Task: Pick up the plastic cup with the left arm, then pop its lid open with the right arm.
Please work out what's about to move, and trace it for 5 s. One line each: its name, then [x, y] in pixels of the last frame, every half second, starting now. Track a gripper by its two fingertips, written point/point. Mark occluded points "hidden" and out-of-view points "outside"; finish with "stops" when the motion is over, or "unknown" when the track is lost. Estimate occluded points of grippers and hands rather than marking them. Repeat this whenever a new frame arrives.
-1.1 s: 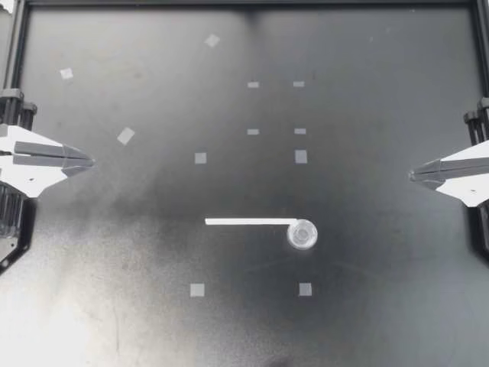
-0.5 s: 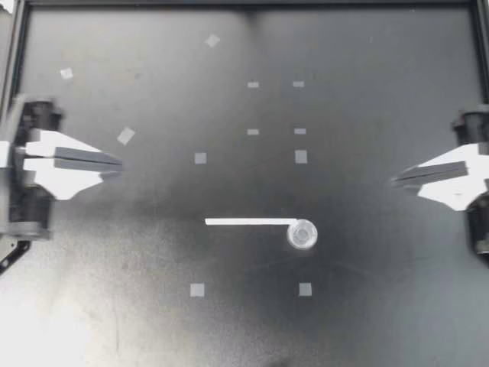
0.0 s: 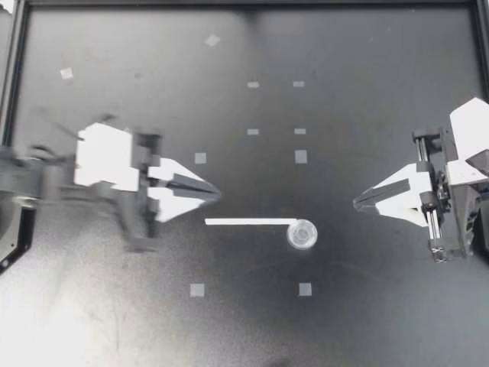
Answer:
clear plastic cup: [302, 235] [302, 235] [302, 235] [301, 235] [302, 236] [304, 238] [303, 239] [300, 240] [295, 235] [268, 200] [266, 196]
clear round plastic lid: [303, 233] [303, 233] [303, 233] [302, 233] [306, 236] [309, 238] [310, 240] [309, 241] [303, 235] [269, 198] [257, 179]
robot's left gripper: [210, 190]/[209, 199] [250, 195]/[250, 233] [268, 217]/[266, 254] [280, 219]/[279, 255] [290, 213]/[289, 249] [290, 213]/[289, 249] [294, 222]/[292, 258] [292, 227]/[290, 256] [292, 234]/[291, 248] [260, 199]/[260, 216] [258, 194]/[258, 211]
robot's right gripper: [364, 199]/[364, 199] [351, 214]/[351, 214] [330, 229]/[330, 229] [320, 233]/[320, 233] [319, 234]/[319, 234] [319, 235]/[319, 235] [319, 236]/[319, 236] [317, 237]/[317, 237] [316, 235]/[316, 235] [331, 218]/[329, 194] [303, 204]/[297, 194]

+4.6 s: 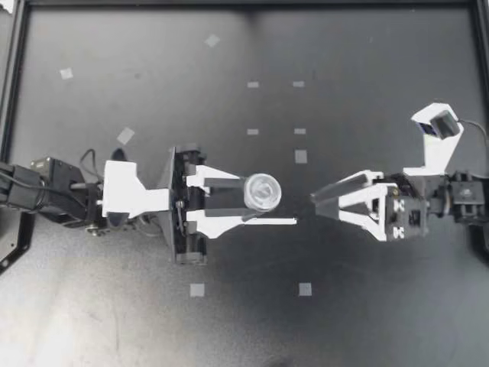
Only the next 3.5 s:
clear plastic cup: [262, 193] [267, 197] stops
clear round plastic lid: [263, 191] [255, 175] [249, 164] [250, 173] stops
robot's left gripper: [251, 192]/[251, 210] [258, 195]/[258, 212] [259, 200]/[259, 217] stops
robot's right gripper: [328, 206]/[322, 192] [303, 202]/[296, 193] [374, 180]/[335, 146] [341, 221]/[335, 159] [340, 222]/[333, 161] [341, 224]/[335, 163] stops

